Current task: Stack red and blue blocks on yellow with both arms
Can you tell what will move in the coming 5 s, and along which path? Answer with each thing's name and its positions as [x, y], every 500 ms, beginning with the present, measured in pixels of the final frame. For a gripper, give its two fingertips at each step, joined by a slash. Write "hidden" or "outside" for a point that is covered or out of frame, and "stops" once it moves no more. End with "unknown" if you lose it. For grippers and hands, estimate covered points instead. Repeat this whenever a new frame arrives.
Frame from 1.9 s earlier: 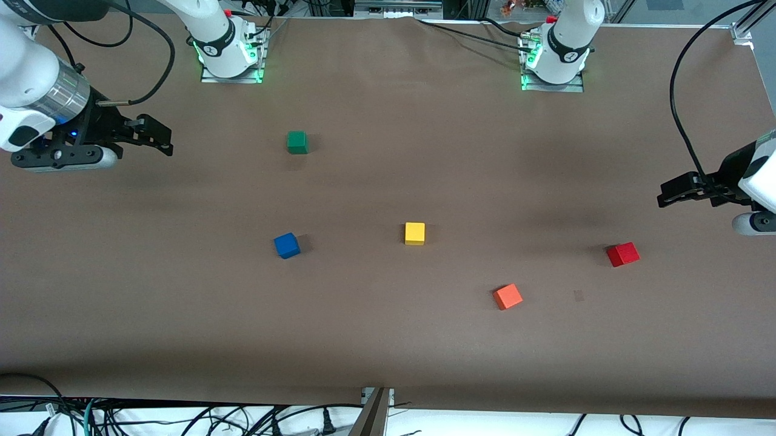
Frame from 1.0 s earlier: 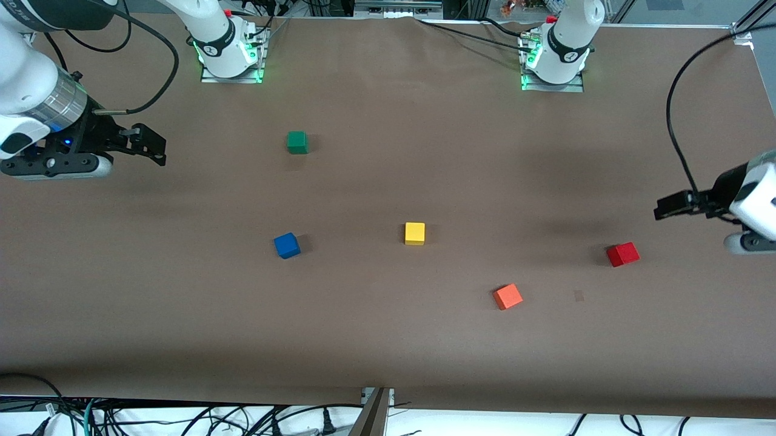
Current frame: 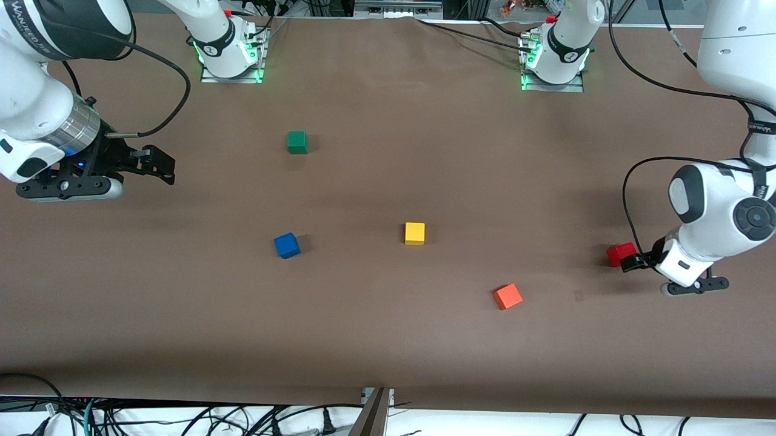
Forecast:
red block: [622, 254] [622, 254] [610, 254] [583, 254] [557, 253] [490, 240] [415, 225] stops
robot's left gripper: [625, 268]/[659, 264] [614, 257]/[645, 252] [609, 253]/[638, 247] [612, 254]/[630, 251] [565, 248]/[587, 248] [435, 219]/[456, 221] [403, 217]/[423, 219] [407, 221]/[427, 223] [402, 226]/[432, 227] [436, 247]/[474, 245] [536, 276]/[579, 266]
robot's right gripper: [124, 182]/[170, 181] [124, 184]/[171, 182] [124, 185]/[170, 183] [123, 185]/[170, 183] [123, 185]/[169, 183] [133, 195]/[178, 193] [150, 207]/[193, 202] [166, 216]/[207, 211] [197, 225]/[236, 221] [222, 232]/[259, 231] [255, 234]/[289, 229]

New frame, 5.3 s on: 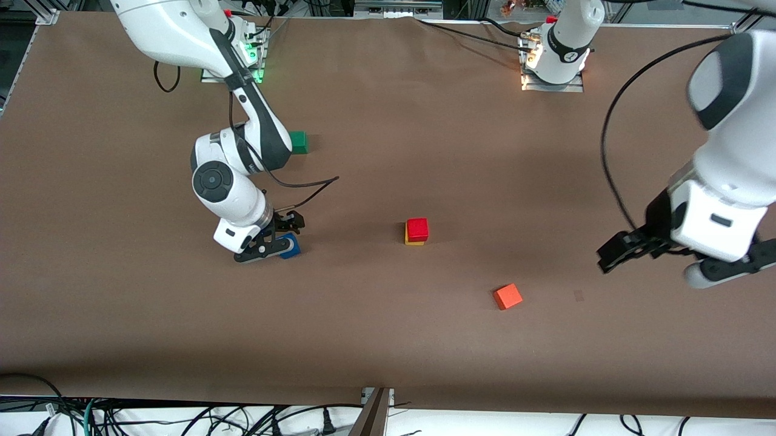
blue block: [286, 246] [293, 244] [300, 243] [321, 234] [367, 216] [404, 210] [417, 212] [418, 218] stops
robot's left gripper: [604, 266]/[649, 253] [615, 246]/[663, 240] [650, 240]/[699, 233] [649, 196]/[700, 194] [645, 180]/[693, 177] [643, 181]/[691, 179] [644, 185]/[692, 182] [644, 185]/[691, 183] stops
robot's right gripper: [263, 241]/[296, 232] [269, 247]/[298, 237] [277, 250]/[295, 244] [309, 232]/[330, 231] [360, 209]/[381, 210] [398, 206]/[419, 207] [406, 207]/[427, 206] [409, 215]/[429, 213] [408, 221]/[428, 219] stops

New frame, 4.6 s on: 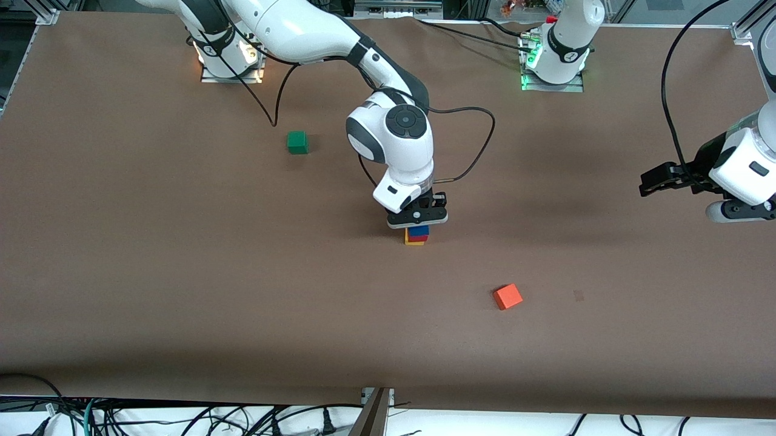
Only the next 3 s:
robot's right gripper: [407, 223]/[427, 221] [403, 222]/[432, 219] [393, 219]/[429, 216] [334, 209]/[376, 210] [240, 180]/[284, 180] [150, 144]/[196, 141] [120, 139]/[168, 135]

